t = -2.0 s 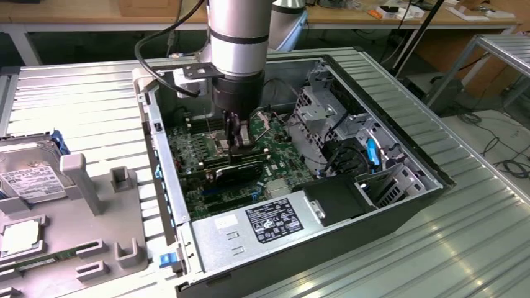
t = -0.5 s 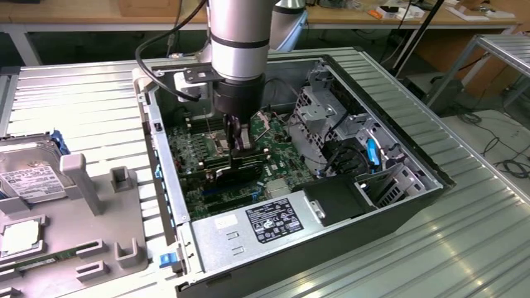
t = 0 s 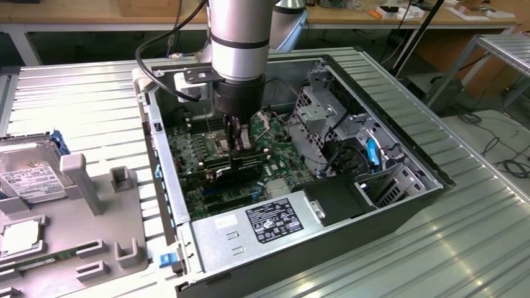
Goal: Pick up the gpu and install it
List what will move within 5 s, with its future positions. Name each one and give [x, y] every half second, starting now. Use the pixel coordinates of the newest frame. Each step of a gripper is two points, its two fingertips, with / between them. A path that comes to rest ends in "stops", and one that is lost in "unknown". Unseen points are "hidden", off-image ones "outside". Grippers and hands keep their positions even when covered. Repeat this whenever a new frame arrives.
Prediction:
gripper: [235, 163]/[235, 163] [235, 164]/[235, 164] [233, 163]/[233, 164] [231, 162]/[231, 162] [230, 161]/[230, 161] [230, 162]/[230, 162] [226, 165]/[226, 166] [226, 166]/[226, 166] [224, 165]/[224, 165] [222, 161]/[222, 161] [211, 162]/[211, 163]

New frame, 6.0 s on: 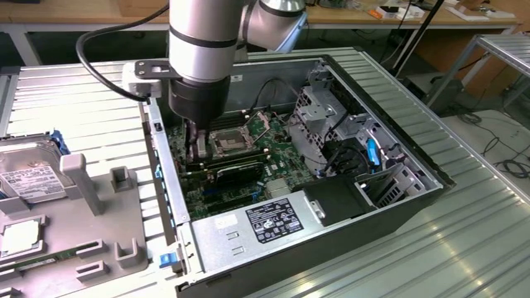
gripper: [192, 167]/[192, 167] [187, 168]/[187, 168] [184, 167]/[184, 168] [181, 167]/[181, 168] [179, 167]/[179, 167] [179, 167]/[179, 167] [184, 166]/[184, 166] [188, 167]/[188, 167] [185, 175]/[185, 175] [186, 177]/[186, 177] [194, 179]/[194, 179]

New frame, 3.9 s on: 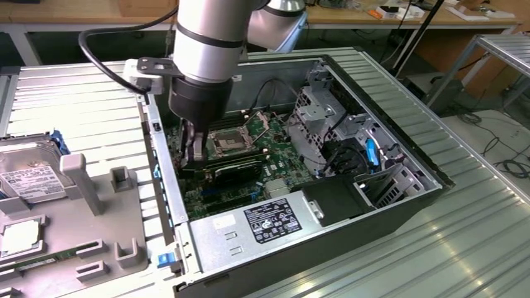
gripper: [186, 174]/[186, 174] [185, 177]/[185, 177] [193, 177]/[193, 177] [194, 182]/[194, 182] [187, 180]/[187, 180] [185, 176]/[185, 176] [187, 176]/[187, 176] [194, 173]/[194, 173] [191, 171]/[191, 171] [186, 169]/[186, 169] [184, 167]/[184, 167]

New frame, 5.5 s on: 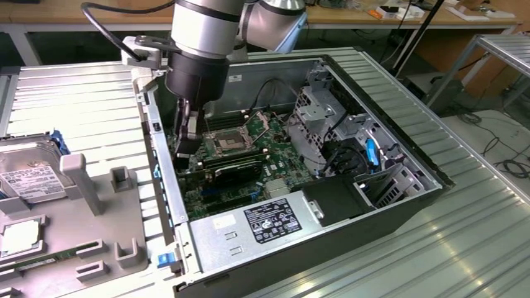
gripper: [181, 165]/[181, 166] [178, 160]/[178, 160] [178, 161]/[178, 162] [178, 164]/[178, 164] [178, 165]/[178, 165] [184, 165]/[184, 165] [198, 161]/[198, 161] [210, 159]/[210, 159] [220, 159]/[220, 159] [226, 166]/[226, 166] [227, 167]/[227, 167]

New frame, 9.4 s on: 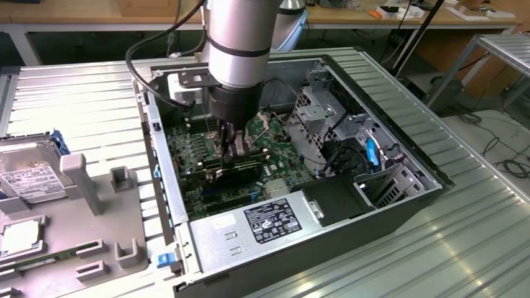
gripper: [227, 164]/[227, 164] [226, 166]/[226, 166] [223, 167]/[223, 168] [218, 169]/[218, 169] [216, 169]/[216, 169] [216, 162]/[216, 162] [205, 164]/[205, 164] [194, 165]/[194, 165] [186, 165]/[186, 165] [183, 164]/[183, 165] [180, 164]/[180, 165]

